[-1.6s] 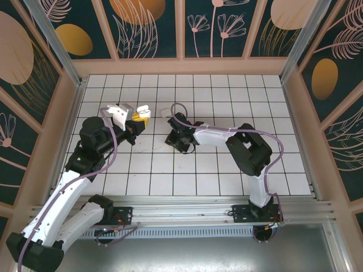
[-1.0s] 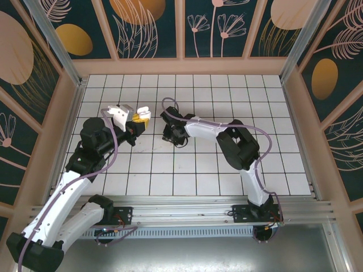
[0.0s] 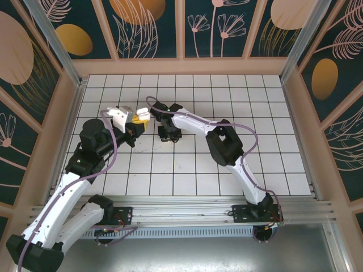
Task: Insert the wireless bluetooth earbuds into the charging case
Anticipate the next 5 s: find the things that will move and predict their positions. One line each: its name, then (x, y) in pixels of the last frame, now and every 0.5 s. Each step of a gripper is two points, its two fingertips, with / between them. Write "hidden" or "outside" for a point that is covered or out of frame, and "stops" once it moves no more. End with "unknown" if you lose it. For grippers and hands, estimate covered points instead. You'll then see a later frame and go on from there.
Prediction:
white earbud charging case: (143, 114) (152, 119) (160, 123) (167, 123) (166, 122) (164, 121) (164, 121) (164, 119) (150, 115) (134, 114) (131, 117)
white wireless earbud: hidden hidden hidden hidden (162, 119) (162, 121) (163, 122) (162, 121) (151, 118) (135, 117) (132, 119)
robot's left gripper: (143, 118)/(145, 120) (149, 123)/(150, 125) (159, 128)/(160, 130) (167, 126)/(168, 128) (167, 125)/(168, 127) (166, 124)/(167, 126) (166, 124)/(167, 126) (166, 123)/(167, 125) (151, 118)/(153, 119) (133, 118)/(135, 120) (131, 121)/(133, 123)
robot's right gripper: (168, 140)/(171, 140) (178, 134)/(180, 134) (190, 102)/(192, 102) (168, 110)/(169, 110) (164, 113)/(165, 113) (165, 116)/(165, 115) (166, 119)/(166, 119) (163, 121)/(170, 116) (172, 88)/(180, 88) (144, 93)/(151, 94) (129, 104)/(137, 105)

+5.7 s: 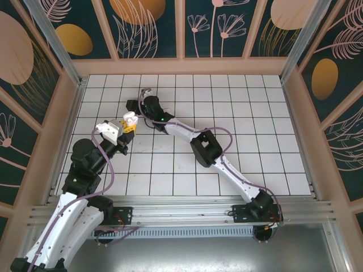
white earbud charging case: (131, 118) (130, 117) (129, 113) (129, 106) (125, 99) (121, 100) hidden hidden hidden hidden hidden
white wireless earbud: (132, 121) (131, 120) (130, 116) (130, 108) (125, 101) hidden hidden hidden hidden hidden hidden
robot's left gripper: (131, 122)/(133, 124) (130, 122)/(132, 124) (130, 118)/(132, 119) (128, 110)/(131, 111) (127, 103)/(129, 103) (120, 104)/(122, 103) (121, 104)/(123, 104) (120, 98)/(122, 97) (124, 99)/(126, 98) (130, 102)/(132, 101) (132, 114)/(134, 112)
robot's right gripper: (128, 102)/(136, 103) (126, 105)/(134, 105) (125, 112)/(130, 111) (133, 118)/(133, 118) (148, 120)/(148, 120) (158, 112)/(158, 112) (166, 109)/(166, 109) (183, 104)/(183, 104) (191, 105)/(191, 105) (198, 104)/(199, 104) (201, 104)/(201, 104)

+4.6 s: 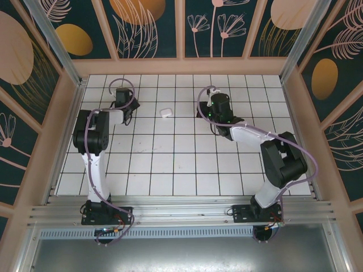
white earbud charging case: hidden hidden hidden hidden (108, 110) (107, 111) (107, 112) (106, 112) (124, 115) (140, 117) (145, 113)
robot's left gripper: (131, 103)/(133, 102) (133, 117)/(135, 116) (134, 122)/(136, 121) (112, 108)/(115, 108) (105, 113)/(107, 112) (104, 113)/(107, 113) (104, 115)/(106, 114) (104, 115)/(107, 115) (117, 117)/(119, 117) (141, 120)/(143, 121) (150, 114)/(151, 115)
robot's right gripper: (200, 104)/(200, 104) (200, 104)/(200, 104) (184, 103)/(184, 103) (139, 115)/(141, 113) (135, 122)/(138, 120) (136, 130)/(139, 127) (138, 131)/(142, 128) (142, 130)/(143, 129) (155, 125)/(156, 124) (161, 102)/(162, 102) (157, 105)/(158, 105)

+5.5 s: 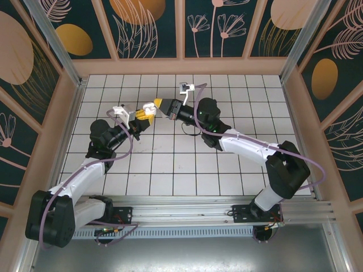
white wireless earbud: (154, 105) (150, 106) (149, 108) (150, 111) (151, 113) (152, 114) (152, 115) (152, 115) (151, 114) (150, 114) (153, 117)
robot's right gripper: (157, 101)/(157, 101) (152, 102)/(152, 102) (150, 103)/(150, 103) (151, 106)/(151, 106) (153, 107)/(153, 107) (154, 108)/(154, 108) (156, 109)/(156, 109) (157, 110)/(157, 110) (155, 111)/(155, 111) (151, 110)/(152, 110) (161, 103)/(169, 103)

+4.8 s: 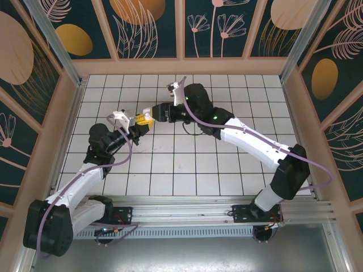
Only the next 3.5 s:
white earbud charging case: (149, 114) (154, 117) (156, 118) (160, 125) (162, 138) (159, 139) stops
white wireless earbud: (151, 116) (157, 118) (158, 121) hidden hidden hidden hidden hidden
robot's left gripper: (149, 117)/(151, 119) (153, 120)/(154, 122) (156, 122)/(157, 124) (158, 123)/(159, 124) (162, 141)/(164, 141) (139, 122)/(156, 124) (94, 123)/(115, 120) (94, 124)/(115, 121)
robot's right gripper: (152, 111)/(160, 110) (155, 104)/(160, 104) (155, 116)/(156, 116) (187, 116)/(198, 113) (232, 115)/(252, 121) (251, 121)/(271, 128) (249, 120)/(268, 125) (246, 122)/(265, 125)

